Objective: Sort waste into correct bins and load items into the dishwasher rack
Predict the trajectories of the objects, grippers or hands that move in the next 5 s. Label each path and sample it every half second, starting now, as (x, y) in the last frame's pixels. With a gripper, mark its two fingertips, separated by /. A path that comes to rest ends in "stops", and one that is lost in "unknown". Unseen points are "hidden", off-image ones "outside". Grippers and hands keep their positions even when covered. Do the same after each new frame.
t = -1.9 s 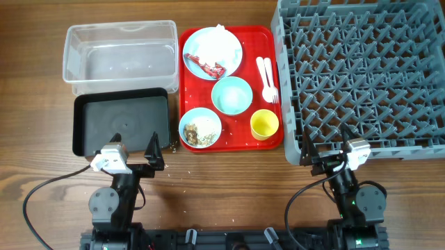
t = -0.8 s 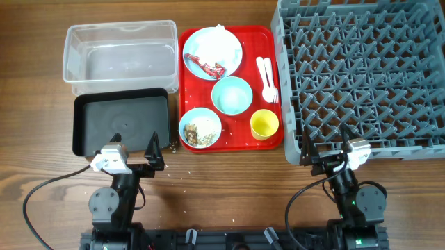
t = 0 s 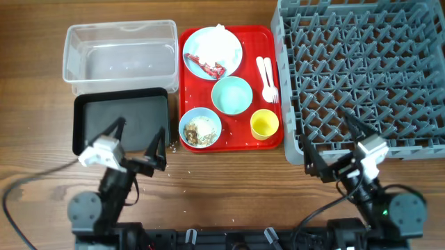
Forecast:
small crumpled white napkin: (209, 50) hidden hidden hidden hidden hidden hidden hidden (125, 66) stops
red wrapper: (207, 66) (207, 66) (207, 66) (207, 66) (208, 67) (216, 68) (214, 68) (213, 68) (213, 68) (214, 68) (211, 84)
robot's left gripper: (124, 115)/(162, 125) (179, 36)/(216, 42) (195, 49)/(224, 43) (199, 45)/(231, 36) (203, 63)/(231, 54) (213, 66)/(213, 66) (187, 33)/(187, 33) (132, 62)/(162, 48) (206, 45)/(238, 45) (212, 49)/(235, 50) (218, 55)/(218, 55)
robot's right gripper: (303, 131)/(341, 112) (295, 106)/(329, 91) (291, 111)/(325, 98) (290, 111)/(322, 102) (286, 111)/(317, 105) (286, 111)/(317, 105) (286, 111)/(317, 105) (286, 111)/(317, 105) (286, 112)/(316, 106) stops

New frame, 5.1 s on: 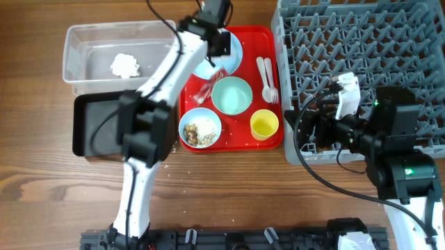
red wrapper: (210, 87) (210, 88) (210, 88) (210, 88) (209, 88) (208, 88) (208, 88) (208, 89) (211, 88) (156, 51) (99, 64)
mint green bowl: (232, 96) (232, 96) (232, 96) (232, 96) (231, 93) (231, 92) (231, 92) (232, 90) (236, 89) stops
robot's left gripper: (217, 45)/(217, 45) (145, 49)/(162, 43) (167, 40)/(201, 43) (205, 68)/(226, 77) (212, 72)/(226, 79) (216, 77)/(224, 79) (218, 76)/(223, 77) (219, 75)/(221, 75) (221, 75)/(221, 75) (161, 21)/(161, 21) (121, 39)/(148, 27)

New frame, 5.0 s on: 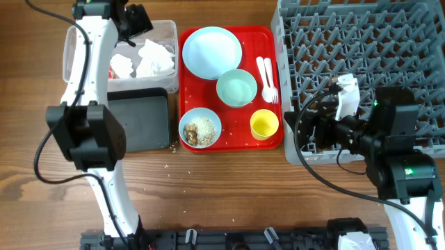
light blue bowl: (200, 128) (200, 128) (202, 128) (177, 126) (152, 123) (133, 122) (135, 105) (128, 94) (144, 95) (160, 96) (209, 117)
rice and food scraps: (200, 132) (200, 132) (202, 133) (174, 131) (146, 130) (125, 129) (129, 120) (125, 127) stops
robot's left gripper: (121, 39)/(148, 27) (201, 103)/(231, 100) (222, 129)/(234, 129) (223, 130)/(223, 130) (171, 104)/(171, 104) (140, 110)/(140, 110) (140, 93)/(140, 93) (114, 81)/(114, 81) (110, 79)/(110, 79) (155, 82)/(155, 82) (229, 114)/(229, 114)

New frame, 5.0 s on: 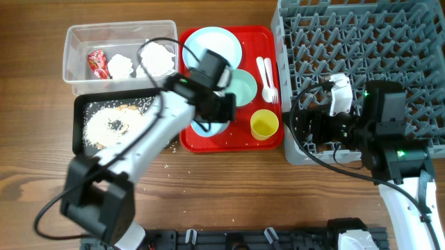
light blue bowl: (209, 117) (209, 120) (208, 120) (207, 119) (222, 103) (237, 86) (263, 63) (318, 22) (312, 21) (306, 20) (302, 23)
robot's left gripper: (229, 114)/(229, 114) (215, 123)/(233, 124) (140, 85)/(175, 69) (140, 86)/(175, 70) (140, 86)/(175, 70) (138, 86)/(173, 70) (117, 86)/(150, 66) stops
robot's right gripper: (283, 117)/(313, 115) (285, 106)/(312, 106) (231, 119)/(255, 118) (220, 122)/(239, 120) (227, 119)/(235, 119) (232, 115)/(233, 115) (300, 69)/(301, 69) (350, 21)/(351, 21) (330, 3)/(330, 3) (317, 12)/(321, 10) (285, 20)/(294, 15)

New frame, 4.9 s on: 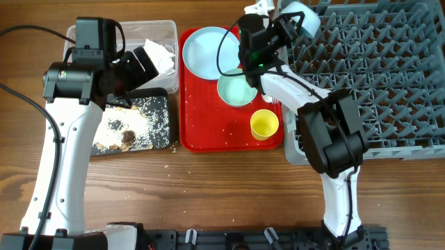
light blue bowl: (302, 19) (301, 40) (301, 40) (301, 40) (301, 40) hidden (301, 40) stops
mint green bowl: (237, 88) (237, 88) (237, 88) (237, 88) (236, 90) (274, 56) (337, 59) (332, 62) (327, 64) (324, 66) (317, 69)
robot's right gripper: (293, 19)/(301, 14) (277, 26)/(287, 20) (224, 63)/(247, 54) (246, 86)/(259, 88) (257, 94)/(258, 94) (314, 60)/(314, 61) (350, 58)/(351, 58) (339, 57)/(339, 57) (338, 54)/(338, 54) (342, 54)/(343, 54) (318, 60)/(321, 58)

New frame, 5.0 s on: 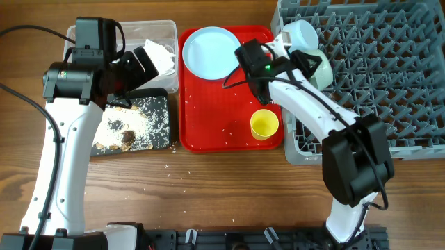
mint green bowl: (317, 69) (306, 80) hidden (305, 82) stops
light blue plate: (212, 53) (212, 53) (212, 53) (212, 53) (212, 53) (219, 74) (262, 63) (306, 53) (349, 43) stops
robot's right gripper: (318, 60)/(321, 58) (274, 79)/(301, 58) (204, 74)/(236, 61) (220, 65)/(238, 74) (231, 73)/(241, 80) (249, 84)/(249, 84) (298, 31)/(299, 31) (398, 18)/(399, 18) (376, 32)/(381, 31) (325, 45)/(366, 44) (290, 73)/(321, 80)

